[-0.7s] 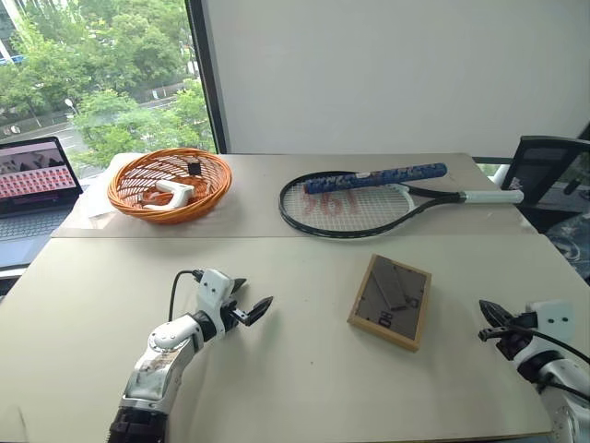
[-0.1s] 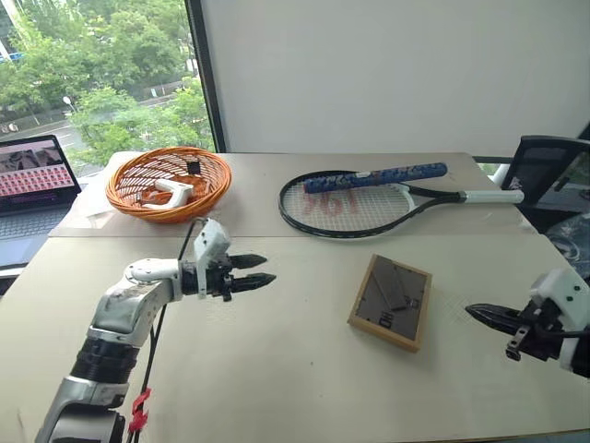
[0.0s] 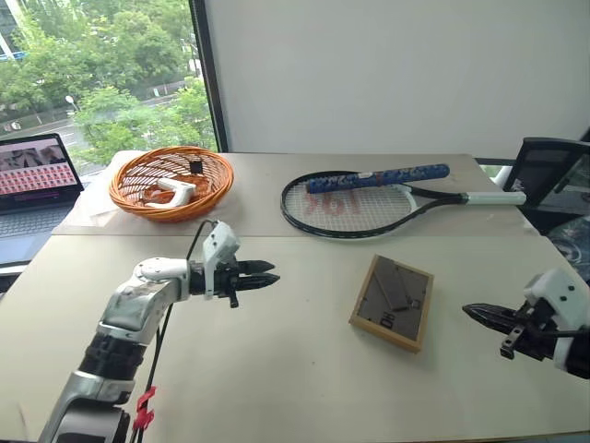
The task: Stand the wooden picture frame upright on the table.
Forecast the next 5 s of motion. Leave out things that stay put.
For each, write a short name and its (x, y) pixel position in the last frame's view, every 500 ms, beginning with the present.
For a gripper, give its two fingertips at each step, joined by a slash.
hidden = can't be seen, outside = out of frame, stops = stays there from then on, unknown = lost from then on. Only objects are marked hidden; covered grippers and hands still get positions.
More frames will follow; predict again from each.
wooden picture frame: (390, 303) (357, 304) (325, 306) (304, 307) (301, 307) (301, 307) (302, 306) (304, 301) (308, 289) (311, 277) (307, 265)
left gripper: (276, 266)/(280, 277) (273, 285)/(277, 294) (271, 305)/(274, 310) (267, 314)/(270, 317) (262, 306)/(265, 309) (228, 314)/(232, 315) (285, 333)/(291, 330) (303, 325)/(312, 318) (299, 312)/(307, 306) (294, 300)/(302, 294) (284, 289)/(291, 282)
right gripper: (463, 305)/(462, 308) (413, 301)/(412, 304) (363, 296)/(363, 299) (333, 300)/(333, 303) (334, 316)/(334, 319) (363, 303)/(363, 306) (350, 314)/(350, 317) (337, 317)/(337, 321) (329, 293)/(324, 312) (320, 270)/(310, 303) (328, 244)/(316, 286)

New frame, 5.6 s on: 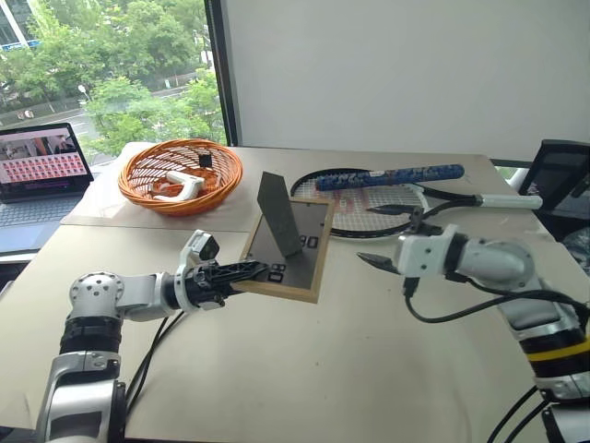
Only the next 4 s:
wooden picture frame: (287, 249) (293, 244) (298, 237) (306, 230) (311, 237) (302, 256) (292, 268) (301, 263) (301, 263)
left gripper: (262, 279)/(268, 266) (244, 271)/(250, 262) (219, 261)/(223, 256) (202, 261)/(216, 272) (198, 265)/(219, 293) (203, 268)/(222, 299) (210, 270)/(228, 303) (216, 269)/(231, 300) (201, 274)/(227, 296)
right gripper: (365, 209)/(357, 254) (341, 210)/(336, 244) (328, 214)/(325, 238) (322, 231)/(319, 245) (318, 258)/(313, 264) (310, 283)/(305, 287) (301, 298)/(296, 302) (347, 268)/(331, 285) (399, 279)/(383, 308)

